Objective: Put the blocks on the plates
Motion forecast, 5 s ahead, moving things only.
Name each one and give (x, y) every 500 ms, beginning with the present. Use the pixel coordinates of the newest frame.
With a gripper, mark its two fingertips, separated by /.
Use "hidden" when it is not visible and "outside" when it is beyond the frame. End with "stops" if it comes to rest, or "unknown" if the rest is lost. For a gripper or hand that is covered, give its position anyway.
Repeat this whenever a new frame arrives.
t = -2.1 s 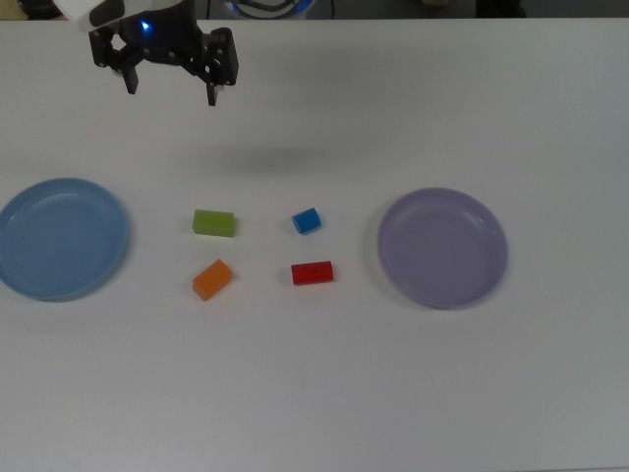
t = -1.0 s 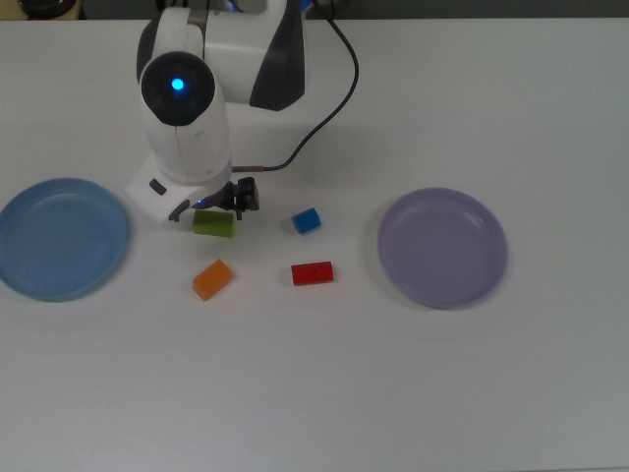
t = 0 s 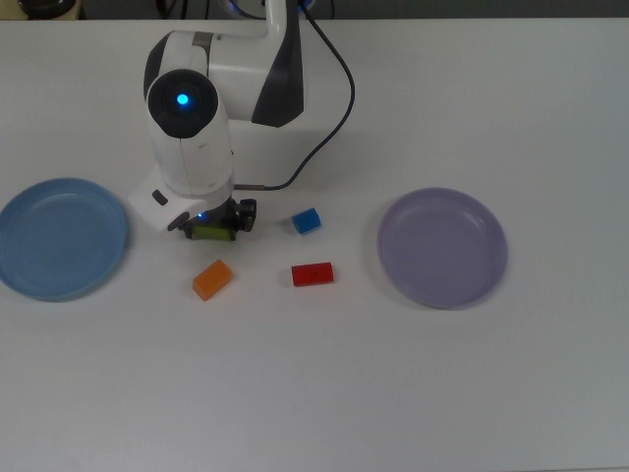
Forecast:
green rectangular block: (212, 228) (151, 217) (85, 226) (85, 232) stops
orange rectangular block: (212, 279) (212, 279) (212, 279) (212, 279) (212, 279) (212, 279) (194, 276) (119, 253) (68, 244) (56, 257) (49, 264)
gripper: (192, 234)/(231, 236) (135, 223)/(177, 229) (53, 228)/(92, 240) (58, 229)/(111, 245) (169, 247)/(219, 273) (198, 261)/(225, 285) (202, 279)/(215, 292) (108, 244)/(121, 258) (63, 237)/(73, 251) (46, 222)/(72, 257) (181, 234)/(224, 267)

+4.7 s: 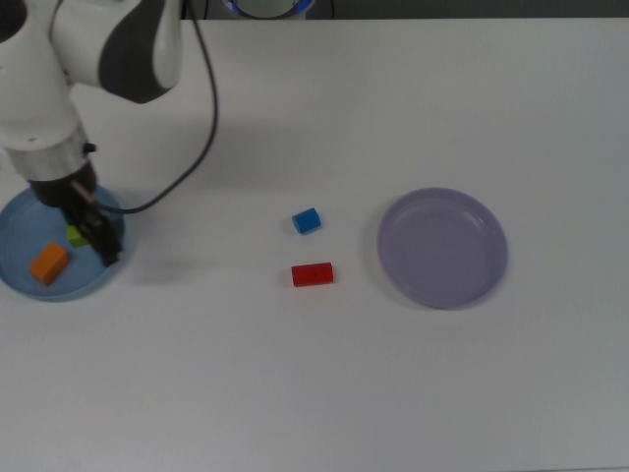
red cylindrical block: (313, 274) (313, 274) (313, 274) (313, 274) (315, 274) (320, 277) (368, 257) (427, 240) (442, 241) stops
gripper: (76, 222)/(108, 261) (223, 240)/(273, 267) (251, 256)/(308, 264) (278, 260)/(336, 261) (292, 282)/(349, 279) (303, 287)/(343, 287) (328, 272)/(372, 270) (417, 251)/(458, 246) (418, 246)/(467, 238) (359, 223)/(416, 216) (292, 213)/(344, 192)

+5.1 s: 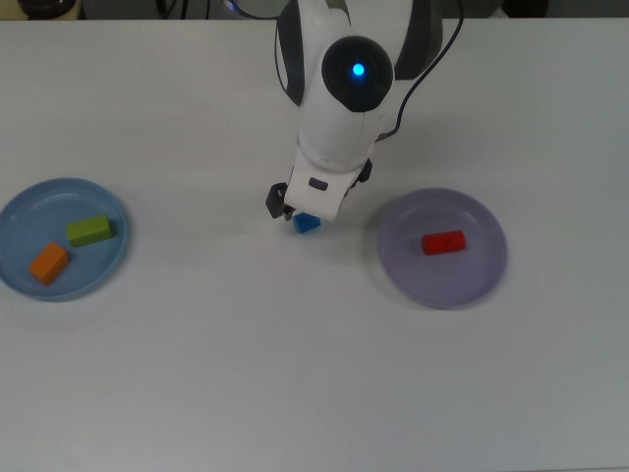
small blue block: (307, 221) (303, 224) (298, 236) (297, 239) (297, 239) (297, 239) (325, 233) (391, 222) (417, 222) stops
gripper: (289, 215)/(340, 194) (269, 224)/(310, 209) (283, 227)/(296, 223) (274, 234)/(311, 222) (282, 239)/(322, 234) (286, 244)/(308, 242) (292, 240)/(315, 239) (402, 220)/(425, 216) (400, 229)/(432, 224) (382, 230)/(440, 222) (256, 167)/(322, 176)

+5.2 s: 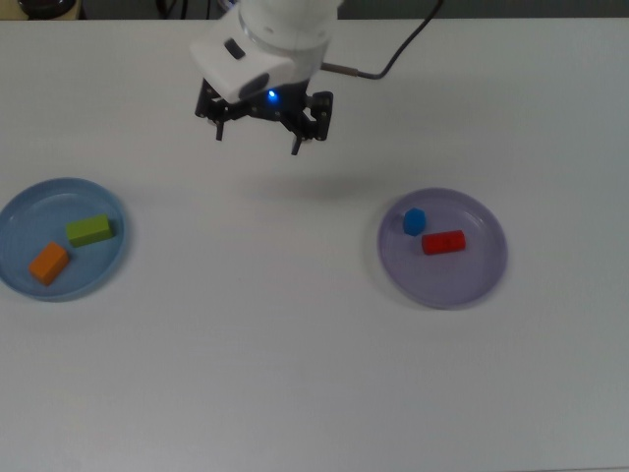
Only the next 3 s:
gripper: (223, 135)/(292, 149) (184, 101)/(258, 115) (149, 75)/(224, 90) (140, 72)/(214, 86) (136, 57)/(211, 71) stops

